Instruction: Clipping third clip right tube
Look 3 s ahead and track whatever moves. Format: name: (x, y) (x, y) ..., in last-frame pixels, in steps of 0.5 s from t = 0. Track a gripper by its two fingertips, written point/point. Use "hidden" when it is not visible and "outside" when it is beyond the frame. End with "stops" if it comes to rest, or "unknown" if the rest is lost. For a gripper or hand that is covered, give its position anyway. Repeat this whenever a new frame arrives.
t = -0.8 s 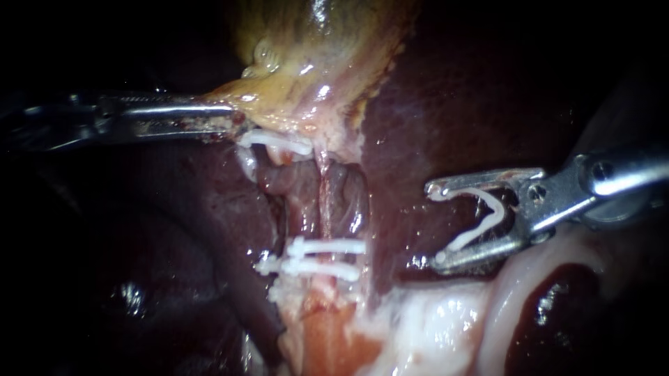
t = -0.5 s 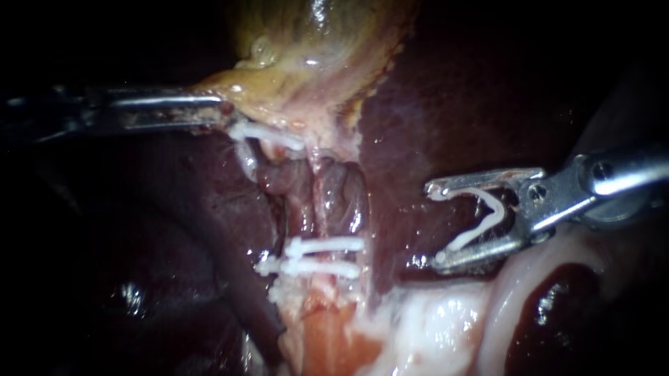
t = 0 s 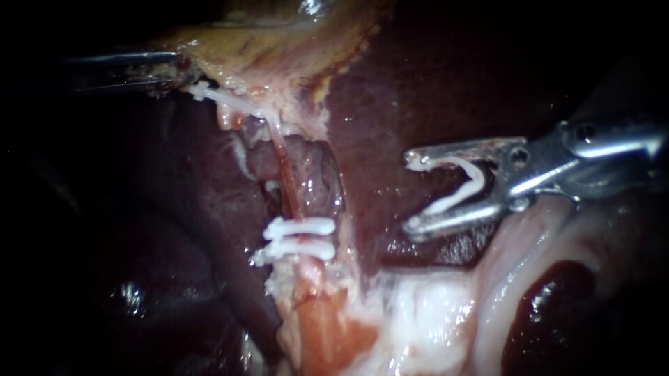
white surgical clip: (450, 189) (364, 188) (292, 188) (279, 175) (270, 163) (273, 154) (276, 145)
left gripper: (186, 59)/(191, 79) (190, 60)/(195, 81) (193, 62)/(199, 81) (197, 64)/(201, 84) (200, 66)/(203, 86) stops
right gripper: (406, 160)/(407, 231) (328, 162)/(320, 223) (260, 165)/(246, 218) (243, 153)/(228, 206) (230, 143)/(215, 192) (232, 140)/(223, 172) (234, 137)/(231, 153)

